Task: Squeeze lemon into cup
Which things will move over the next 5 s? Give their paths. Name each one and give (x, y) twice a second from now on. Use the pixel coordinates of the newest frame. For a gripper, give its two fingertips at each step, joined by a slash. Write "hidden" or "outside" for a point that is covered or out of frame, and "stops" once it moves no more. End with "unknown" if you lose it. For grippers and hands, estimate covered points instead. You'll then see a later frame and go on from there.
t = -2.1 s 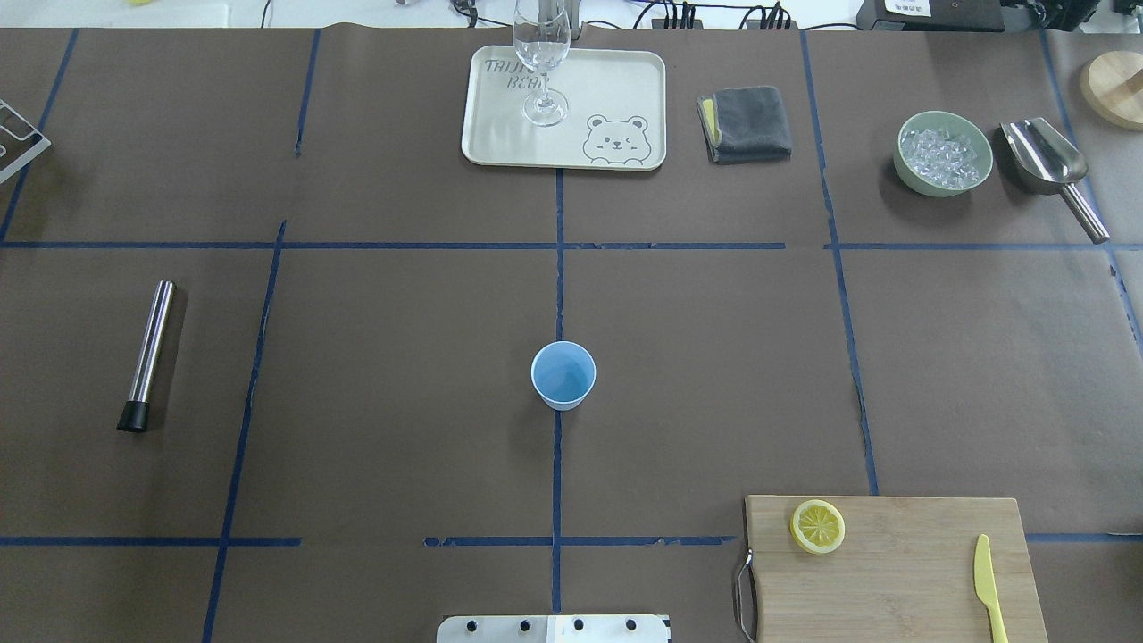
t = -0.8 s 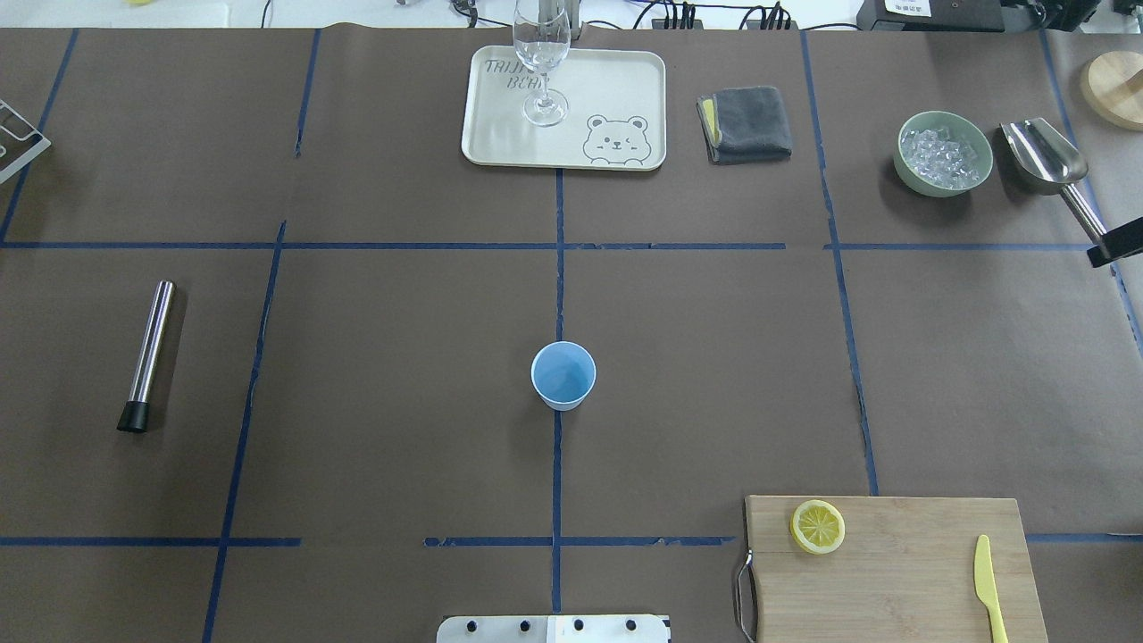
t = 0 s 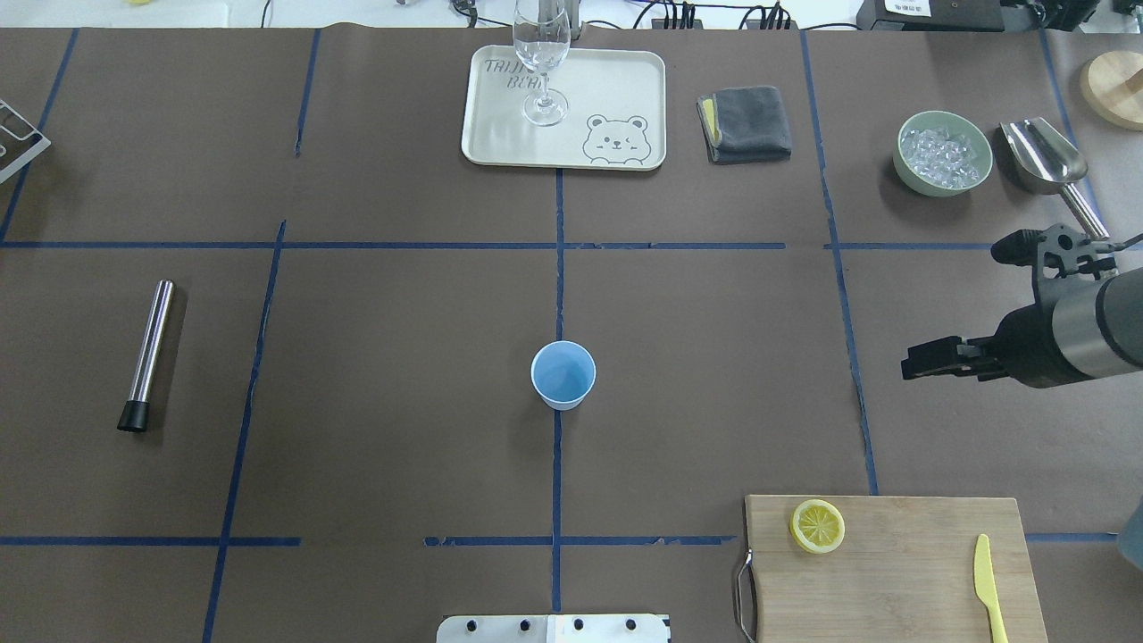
robot's left gripper: outside outside/(62, 221) (5, 219)/(71, 224) stops
robot's right gripper: (906, 371)/(975, 372) (807, 452)/(880, 450) (769, 505)/(843, 503) (780, 522)/(852, 518) (782, 529)/(854, 526) (780, 530)/(849, 527) (789, 530)/(843, 527) stops

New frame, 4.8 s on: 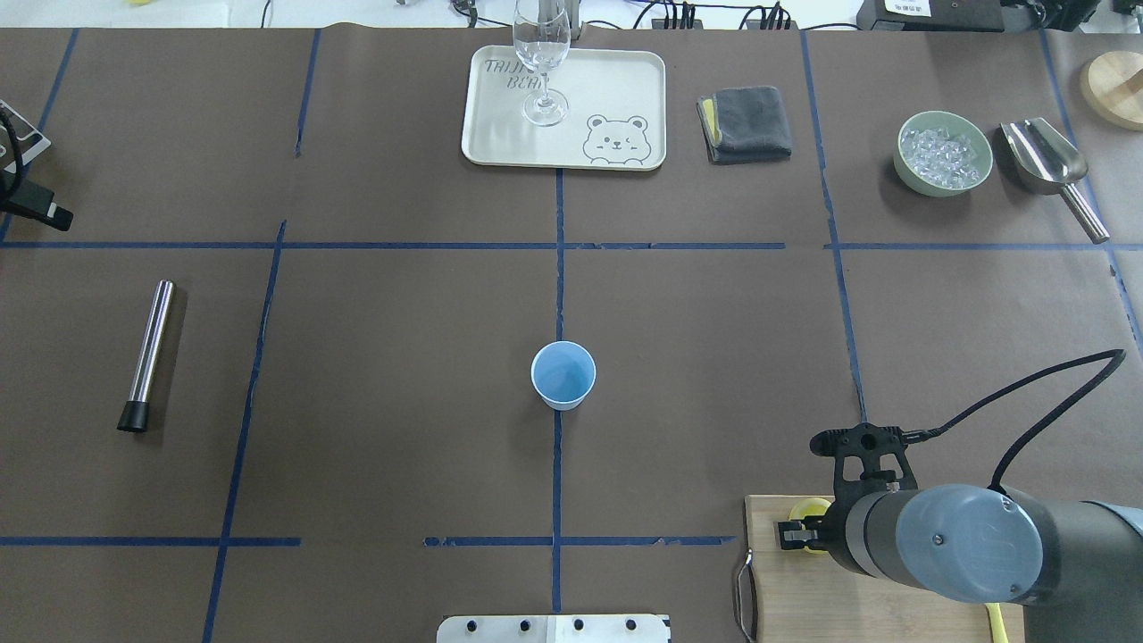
lemon slice: (816, 523) (814, 514) (808, 492) (802, 470) (741, 440) (675, 409) (592, 376) (570, 367) (564, 365) (563, 376) (563, 380)
robot's right gripper: (791, 529)/(839, 526) (788, 527)/(836, 525) (787, 511)/(836, 510) (773, 477)/(821, 479) (720, 427)/(769, 432) (618, 394)/(668, 400) (560, 374)/(608, 380) (549, 368)/(596, 374) (543, 365)/(590, 371) (530, 362)/(590, 370) (561, 330)/(635, 340)

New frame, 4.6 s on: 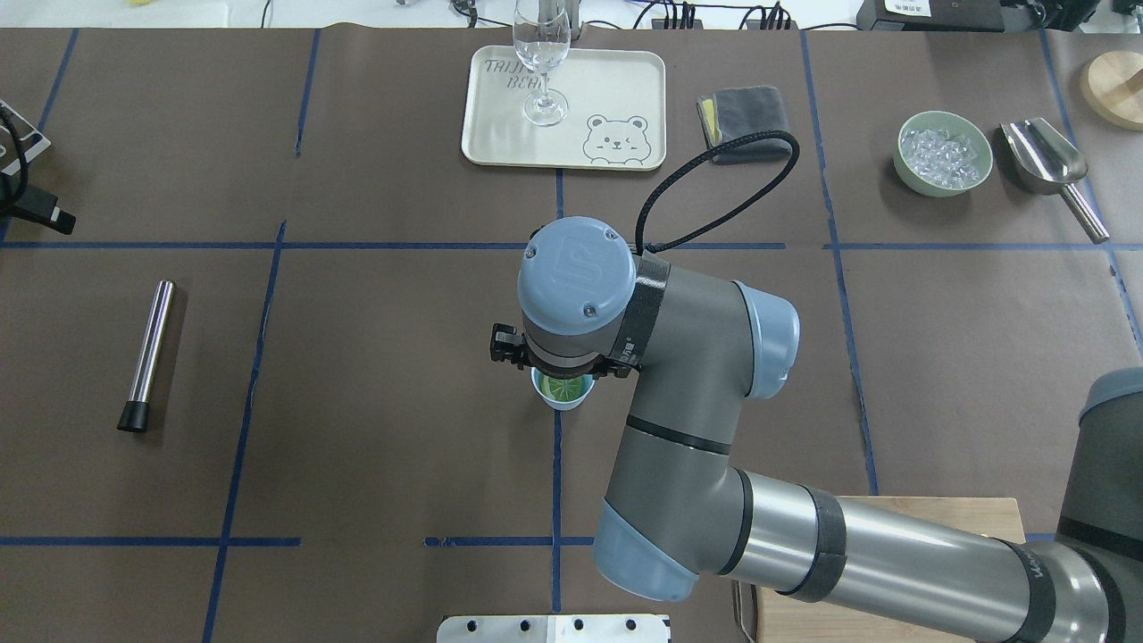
steel muddler with black tip: (148, 355) (148, 355) (148, 355) (148, 355) (148, 355) (148, 355) (150, 348) (156, 326) (159, 259) (195, 229) (334, 203)
robot's left gripper: (12, 217)/(75, 224) (31, 227)/(95, 228) (51, 283)/(121, 281) (91, 340)/(159, 342) (115, 341)/(178, 343) (128, 336)/(185, 338) (148, 339)/(174, 341) (160, 324)/(179, 326) (160, 238)/(182, 243) (243, 207)/(267, 212) (374, 190)/(399, 194)
robot's right gripper: (525, 359)/(595, 369) (597, 313)/(673, 321) (700, 259)/(778, 260) (792, 217)/(871, 215) (905, 184)/(981, 180) (920, 180)/(995, 176) (920, 180)/(996, 176) (927, 178)/(1003, 174) (991, 209)/(1070, 206) (1085, 243)/outside outside

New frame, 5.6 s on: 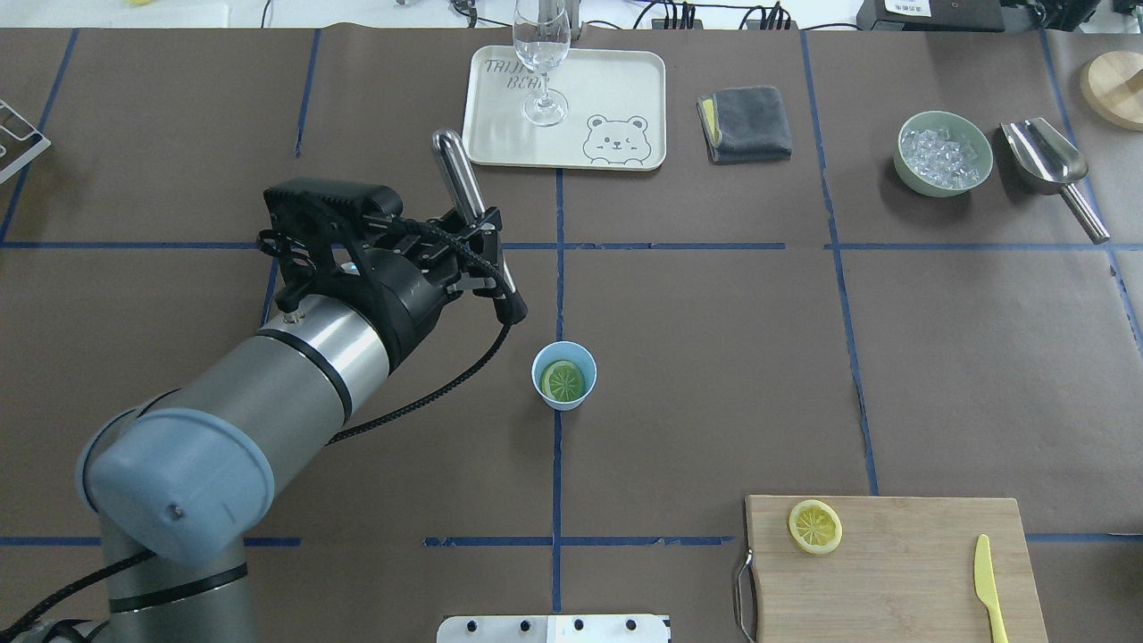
steel muddler with black tip: (479, 229) (528, 265) (549, 295) (553, 310) (552, 320) (554, 321) (560, 286) (495, 231) (342, 219) (246, 258) (146, 311)
robot's left gripper: (473, 211)/(499, 215) (529, 255)/(551, 262) (546, 279)/(567, 287) (551, 289)/(572, 297) (547, 301)/(567, 309) (549, 310)/(569, 318) (556, 263)/(576, 273) (470, 175)/(489, 184) (329, 206)/(350, 211) (225, 251)/(247, 256) (144, 293)/(165, 299)

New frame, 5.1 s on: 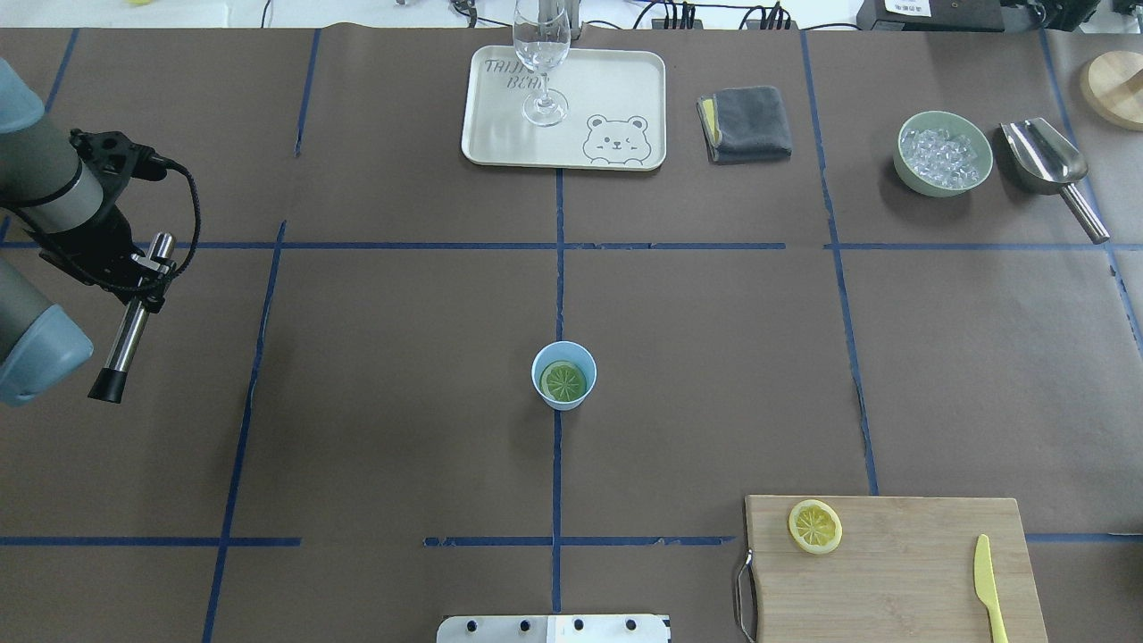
steel muddler with black tip: (134, 318) (111, 342) (95, 359) stops
robot's left gripper: (140, 298)/(161, 303) (112, 326)/(134, 328) (96, 342)/(117, 344) (75, 330)/(132, 336) (18, 222)/(90, 228) outside outside outside stops

